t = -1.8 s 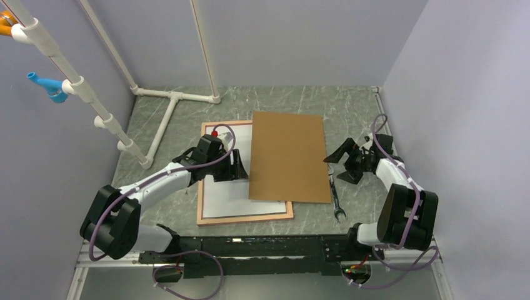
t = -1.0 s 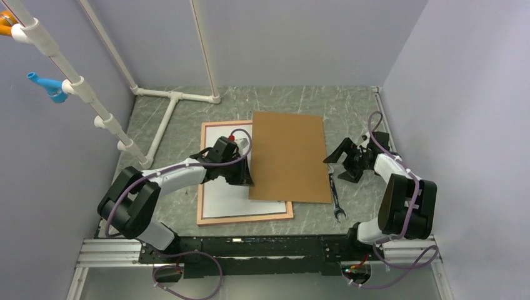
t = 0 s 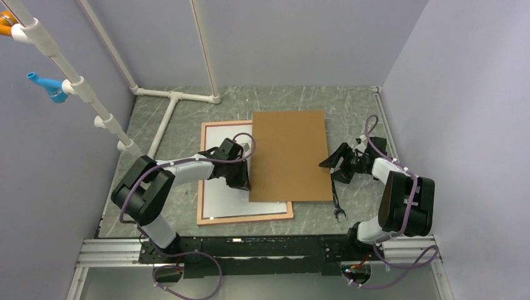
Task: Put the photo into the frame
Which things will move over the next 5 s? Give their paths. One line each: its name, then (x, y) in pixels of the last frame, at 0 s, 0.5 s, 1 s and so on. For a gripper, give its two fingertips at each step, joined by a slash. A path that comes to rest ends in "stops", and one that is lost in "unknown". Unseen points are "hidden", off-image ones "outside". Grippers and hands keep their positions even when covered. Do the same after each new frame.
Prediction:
brown backing board: (290, 153) (286, 149) (285, 142) (285, 134) (279, 133) (273, 133) (269, 134) (265, 136) (260, 138) (247, 142) (246, 145)
robot's left gripper: (248, 189)/(250, 189) (248, 189)/(250, 189) (242, 183)/(255, 183) (233, 170)/(251, 171) (238, 164)/(253, 161) (241, 156)/(253, 151) (240, 142)/(251, 138) (242, 135)/(253, 130) (243, 134)/(254, 127) (234, 142)/(246, 136) (230, 148)/(230, 148)
robot's right gripper: (320, 164)/(328, 175) (321, 161)/(322, 164) (319, 150)/(319, 150) (314, 131)/(314, 132) (306, 133)/(307, 133) (293, 133)/(294, 133) (288, 128)/(289, 128) (272, 135)/(274, 135) (248, 146)/(264, 141) (261, 134)/(275, 133) (268, 136)/(280, 139)

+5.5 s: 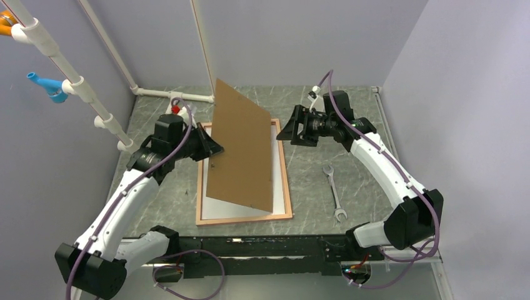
brown backing board: (243, 148) (246, 131) (251, 126) (258, 130) (264, 135) (267, 142) (268, 145) (268, 147) (266, 148) (263, 147) (261, 145)
robot's left gripper: (222, 148)/(222, 148) (211, 137)/(211, 137) (222, 131)/(222, 131) (223, 133)/(223, 133) (215, 130)/(222, 128) (190, 115)/(205, 112) (198, 116)/(213, 114) (203, 103)/(219, 101) (199, 107)/(218, 107) (189, 116)/(215, 118) (209, 133)/(230, 146)
robot's right gripper: (277, 137)/(291, 142) (293, 131)/(305, 140) (297, 122)/(300, 128) (298, 115)/(294, 118) (295, 125)/(295, 125) (295, 133)/(295, 133) (296, 135)/(296, 135) (296, 137)/(296, 137) (293, 142)/(293, 142) (290, 139)/(290, 139) (288, 135)/(288, 135)

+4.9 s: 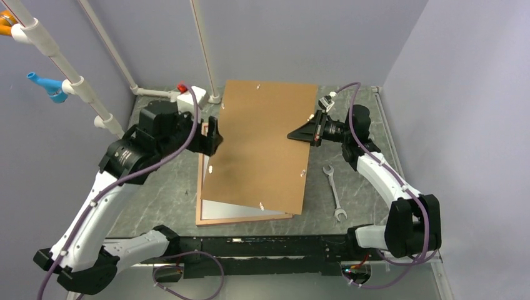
brown backing board: (261, 145) (263, 145) (263, 145) (264, 146) (265, 146) (265, 147) (267, 152) (268, 154) (269, 155) (270, 156) (274, 154)
wooden picture frame with white photo: (244, 170) (244, 170) (244, 170) (244, 170) (244, 170) (244, 170) (244, 170) (246, 170) (250, 168) (255, 167) (261, 169)
robot's left gripper: (200, 128)/(223, 138) (241, 166)/(254, 188) (246, 179)/(257, 202) (248, 178)/(260, 201) (256, 174)/(270, 196) (242, 160)/(260, 176) (205, 157)/(225, 159) (193, 178)/(210, 173) (195, 179)/(207, 175) (212, 177)/(219, 176) (218, 179)/(222, 179)
robot's right gripper: (288, 135)/(288, 135) (288, 134)/(288, 134) (288, 135)/(288, 135) (289, 134)/(289, 135) (289, 136)/(289, 137) (289, 137)/(289, 137) (290, 144)/(290, 144) (290, 145)/(291, 145) (291, 145)/(291, 146) (293, 145)/(293, 145) (296, 141)/(297, 142)

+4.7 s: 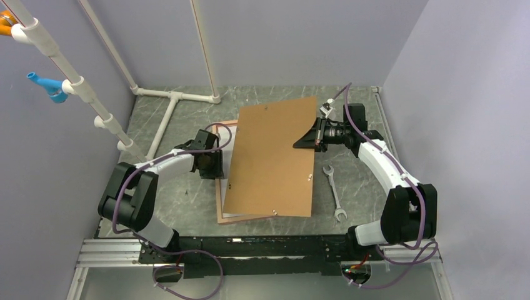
brown backing board: (272, 156) (275, 153) (277, 151) (273, 155) (265, 161) (263, 166) (262, 168) (261, 170) (261, 172) (260, 170) (259, 167)
robot's left gripper: (216, 178)/(223, 177) (219, 179)/(222, 179) (217, 183)/(227, 183) (211, 182)/(221, 178) (210, 189)/(216, 185) stops
robot's right gripper: (294, 145)/(294, 145) (297, 140)/(297, 140) (297, 141)/(298, 142) (296, 143)/(296, 144) (282, 149)/(282, 149) (281, 152)/(281, 152) (280, 154)/(280, 154) (280, 157)/(280, 158) (278, 162)/(284, 166) (277, 157)/(278, 158) (276, 155)/(276, 155)

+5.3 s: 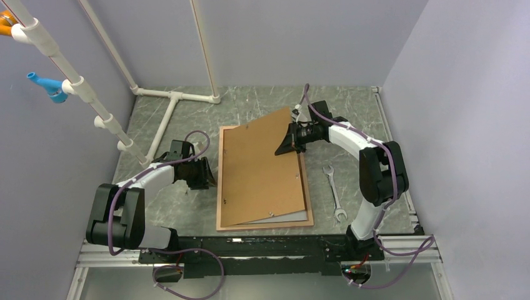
robot's left gripper: (209, 187)/(217, 184) (210, 186)/(220, 183) (213, 184)/(222, 181) (215, 185)/(223, 182) (214, 185)/(224, 182) (214, 185)/(224, 182) (214, 185)/(224, 182) (214, 185)/(224, 182) (213, 185)/(224, 183) (211, 186)/(223, 183) (219, 185)/(230, 182)
robot's right gripper: (276, 153)/(276, 154) (278, 152)/(278, 152) (278, 151)/(278, 151) (275, 154)/(276, 155) (273, 158)/(276, 159) (271, 161)/(285, 167) (268, 160)/(287, 165) (274, 164)/(295, 166) (276, 163)/(297, 164) (286, 156)/(306, 161) (287, 173)/(306, 179)

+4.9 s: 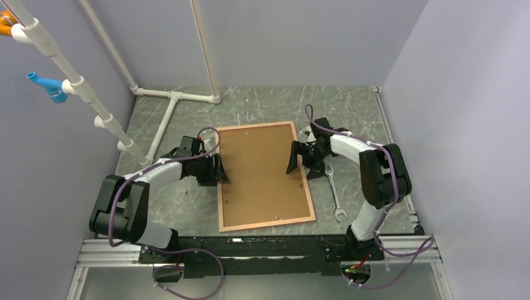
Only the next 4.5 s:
robot's left gripper: (218, 184)/(229, 182) (215, 188)/(233, 185) (216, 201)/(233, 199) (219, 200)/(231, 199) (220, 200)/(225, 200) (220, 200)/(233, 200) (221, 196)/(238, 194) (221, 197)/(237, 196) (219, 196)/(236, 195) (216, 187)/(230, 182)
robot's right gripper: (287, 173)/(306, 178) (288, 176)/(307, 181) (288, 177)/(307, 182) (288, 177)/(307, 182) (288, 177)/(307, 182) (289, 180)/(309, 184) (293, 186)/(314, 186) (299, 187)/(311, 186) (306, 186)/(309, 186) (299, 185)/(312, 185)

